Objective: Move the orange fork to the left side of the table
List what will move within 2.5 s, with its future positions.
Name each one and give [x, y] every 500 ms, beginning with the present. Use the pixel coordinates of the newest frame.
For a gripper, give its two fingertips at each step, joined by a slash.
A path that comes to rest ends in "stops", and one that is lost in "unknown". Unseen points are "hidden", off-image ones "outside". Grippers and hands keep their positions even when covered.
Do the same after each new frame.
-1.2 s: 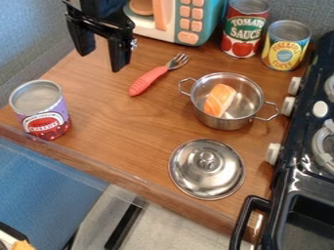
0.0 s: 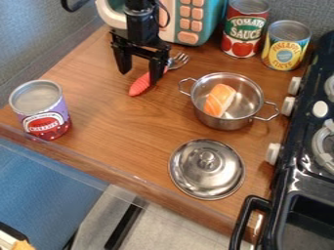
orange-handled fork: [158, 75] [157, 74] [148, 75] [120, 69] [84, 57] [77, 66]
black robot gripper: [125, 73]/[154, 84] [134, 78]/[156, 86] [132, 79]/[147, 86] [103, 73]/[118, 80] [67, 61]/[82, 68] [62, 70]/[76, 77]

